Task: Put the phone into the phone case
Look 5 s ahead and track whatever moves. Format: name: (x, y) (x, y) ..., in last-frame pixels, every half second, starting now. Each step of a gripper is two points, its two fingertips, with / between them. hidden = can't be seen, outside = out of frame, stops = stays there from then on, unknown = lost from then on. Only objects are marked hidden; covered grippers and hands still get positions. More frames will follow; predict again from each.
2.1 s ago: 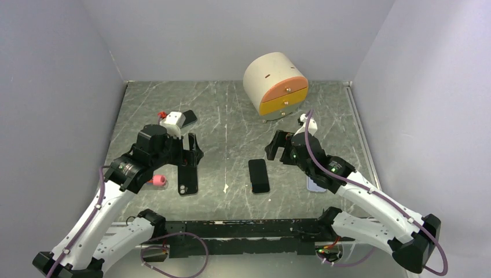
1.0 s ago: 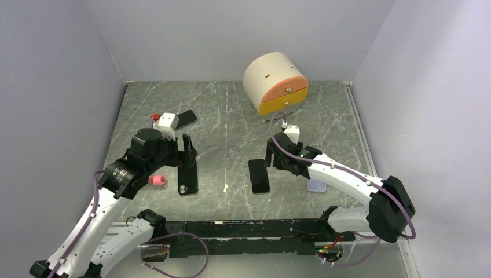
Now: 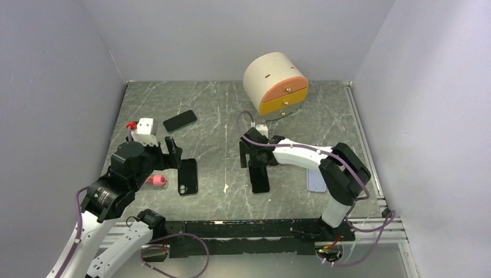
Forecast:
lavender phone case: (316, 175) (316, 175) (316, 175) (316, 175) (316, 175) (311, 175) (276, 168) (240, 170) (234, 174) stops
robot's right gripper: (246, 164)/(267, 163) (251, 167)/(271, 166) (256, 159)/(277, 160) (298, 156)/(309, 161) (300, 163)/(309, 166) (305, 164)/(306, 164) (263, 152)/(263, 152) (227, 163)/(227, 163) (225, 162)/(233, 163) (244, 172)/(244, 172) (248, 180)/(248, 180)

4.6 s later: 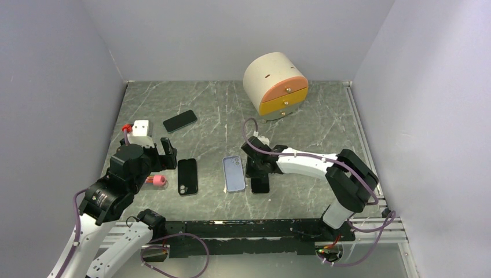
black phone: (259, 176) (265, 177) (272, 176) (280, 168) (283, 161) (283, 159) (283, 159) (283, 159) (283, 159) (283, 159) (278, 164)
robot's right gripper: (247, 176)/(247, 176) (251, 182)/(251, 182) (267, 185)/(267, 185) (284, 178)/(285, 178) (296, 165)/(296, 165) (291, 151)/(300, 163) (285, 148)/(296, 166) (282, 151)/(292, 167) (282, 152)/(290, 168) (282, 152)/(290, 168) (275, 156)/(286, 168)

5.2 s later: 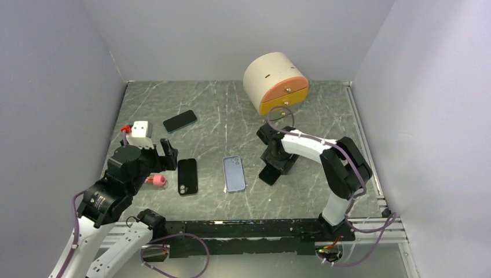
black phone: (275, 168) (269, 175) (259, 172) (245, 168) (233, 170) (235, 174) stops
robot's right gripper: (270, 163)/(283, 173) (261, 171)/(278, 175) (252, 170)/(269, 172) (238, 166)/(255, 166) (223, 168)/(240, 166) (226, 173)/(243, 170) (228, 175)/(245, 172) (228, 177)/(249, 173) (227, 172)/(249, 170) (228, 175)/(249, 173) (234, 174)/(247, 173)

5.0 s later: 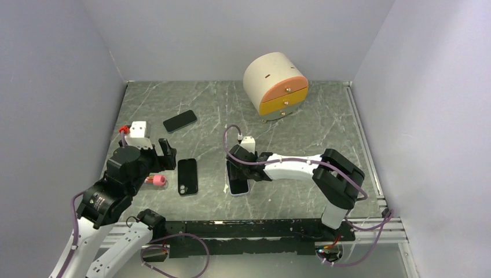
black phone: (238, 177) (238, 177) (238, 177) (238, 177) (238, 177) (237, 176) (234, 176) (233, 176) (233, 176) (230, 168) (228, 161)
lavender phone case: (238, 177) (238, 177) (238, 177) (238, 177) (238, 177) (237, 177) (234, 177) (233, 177) (233, 176) (230, 168) (228, 161)
robot's left gripper: (151, 149)/(175, 149) (162, 151)/(185, 150) (195, 161)/(210, 158) (213, 172)/(222, 169) (219, 176)/(226, 173) (226, 176)/(229, 174) (224, 176)/(228, 175) (224, 177)/(227, 176) (223, 177)/(227, 176) (207, 146)/(216, 140) (206, 140)/(210, 135)
robot's right gripper: (234, 174)/(247, 173) (234, 175)/(254, 173) (238, 168)/(255, 168) (237, 170)/(252, 170) (235, 172)/(247, 173) (232, 170)/(244, 173) (232, 165)/(240, 169) (230, 168)/(235, 173) (233, 174)/(234, 175) (232, 165)/(233, 165) (236, 157)/(237, 155)

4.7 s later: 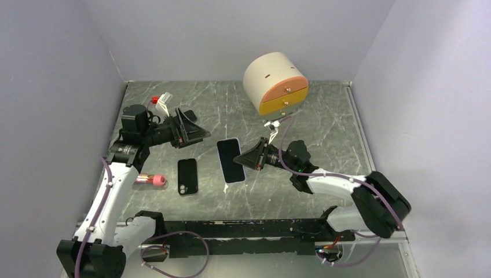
black phone: (231, 160) (226, 162) (221, 164) (219, 165) (217, 164) (217, 158) (216, 156) (214, 158) (215, 164) (216, 168) (217, 170)
lavender phone case: (231, 160) (226, 162) (221, 164) (219, 165) (217, 164) (217, 158) (216, 156) (214, 158) (215, 164) (216, 168) (217, 170)
robot's left gripper: (203, 139)/(210, 133) (208, 142)/(209, 137) (209, 146)/(209, 142) (209, 147)/(209, 145) (209, 146)/(209, 146) (209, 152)/(211, 149) (210, 151)/(212, 148) (211, 149)/(211, 149) (212, 155)/(212, 156) (213, 160)/(213, 161) (213, 161)/(214, 162)
robot's right gripper: (234, 159)/(234, 158) (232, 163)/(232, 162) (224, 163)/(224, 161) (222, 162)/(222, 161) (220, 165)/(220, 163) (221, 157)/(221, 156) (219, 155)/(219, 154) (217, 156)/(218, 155) (220, 154)/(222, 147) stops

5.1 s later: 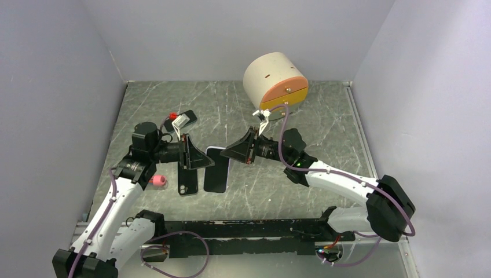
black phone: (217, 170) (219, 174) (219, 174) (219, 174) (220, 171) (225, 161) (228, 156) (229, 155) (231, 159) (237, 173) (238, 174)
lavender phone case: (217, 170) (219, 174) (219, 174) (219, 174) (220, 171) (225, 161) (228, 156) (229, 155) (231, 159) (237, 173) (238, 175)
robot's left gripper: (213, 161)/(214, 162) (209, 155)/(213, 157) (210, 154)/(213, 154) (212, 154)/(212, 154) (207, 156)/(213, 157) (210, 160)/(215, 161) (215, 161)/(218, 161) (217, 161)/(217, 161) (211, 161)/(218, 162) (195, 156)/(210, 158) (191, 156)/(207, 158)
robot's right gripper: (221, 152)/(222, 151) (223, 158)/(223, 157) (222, 156)/(223, 155) (222, 155)/(222, 155) (223, 153)/(224, 152) (236, 142)/(236, 142) (239, 138)/(239, 137) (239, 137)/(239, 137) (239, 141)/(240, 141) (242, 162)/(243, 162) (236, 155)/(237, 155)

